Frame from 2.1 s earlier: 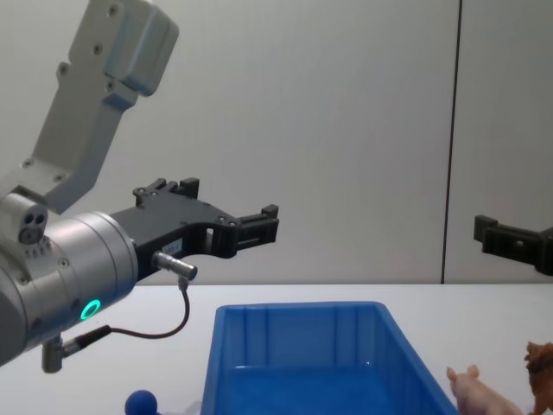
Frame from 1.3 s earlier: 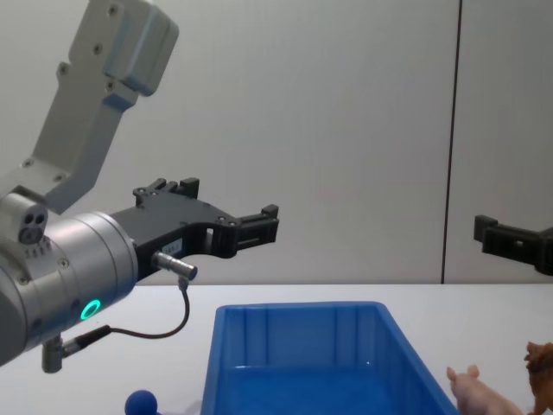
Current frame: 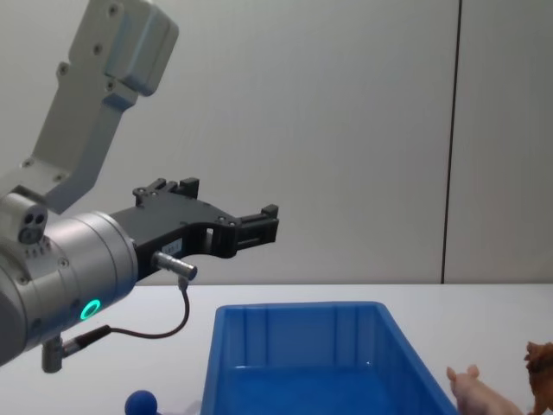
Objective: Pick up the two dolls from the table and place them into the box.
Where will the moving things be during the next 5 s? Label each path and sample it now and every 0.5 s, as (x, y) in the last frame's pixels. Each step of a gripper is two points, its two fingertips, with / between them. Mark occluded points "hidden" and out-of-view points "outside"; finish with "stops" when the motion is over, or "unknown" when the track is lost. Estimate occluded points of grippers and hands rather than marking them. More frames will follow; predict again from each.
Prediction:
brown toy lion: (550, 386) (550, 386) (543, 354) (537, 322) (531, 290) (454, 324) (377, 357) (316, 383) stops
right gripper: outside outside outside outside (531, 324)/(551, 307) (461, 317)/(495, 298) (392, 309)/(437, 290) (346, 308)/(401, 287) (396, 329)/(456, 306) (445, 349)/(510, 326) (468, 400)/(533, 377)

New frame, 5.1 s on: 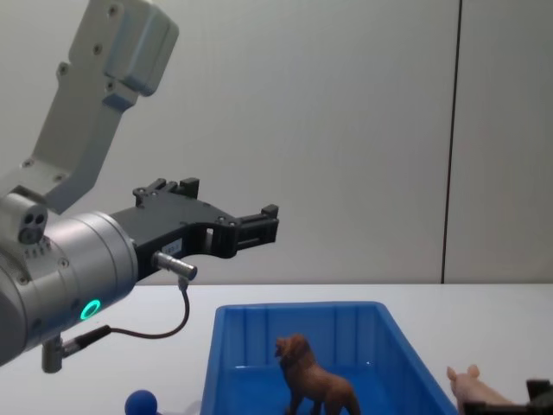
brown toy lion: (316, 383) (316, 383) (316, 383) (316, 383) (312, 383) (301, 384) (296, 385) stops
pink toy pig: (484, 400) (484, 399) (483, 379) (448, 308) (399, 313) (359, 384) stops
left gripper: (191, 185)/(270, 212) (191, 185)/(270, 212) (191, 185)/(270, 212) (191, 185)/(270, 212) (191, 185)/(270, 212) (191, 185)/(270, 212) (186, 188)/(266, 215) (175, 195)/(254, 223) (160, 215)/(240, 244) (132, 286)/(211, 315) (104, 357)/(183, 386)
right gripper: (472, 412)/(537, 389) (482, 413)/(512, 413) (479, 402)/(509, 388) (442, 330)/(471, 317) (391, 291)/(427, 276) (350, 294)/(404, 274) (375, 291)/(440, 267) (428, 291)/(493, 266) (472, 291)/(537, 265) (476, 292)/(541, 265) (481, 292)/(544, 265)

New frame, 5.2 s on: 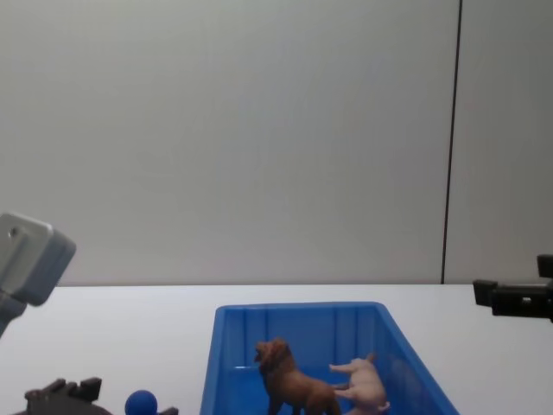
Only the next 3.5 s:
blue round-headed figure: (142, 413) (145, 413) (148, 413) (157, 380) (176, 328) (217, 287) (260, 307) (297, 361)
left gripper: (92, 386)/(171, 413) (108, 399)/(169, 413) (124, 412)/(167, 413) (137, 380)/(177, 390) (157, 328)/(193, 341) (198, 288)/(231, 300) (233, 261)/(277, 280) (256, 236)/(320, 265)

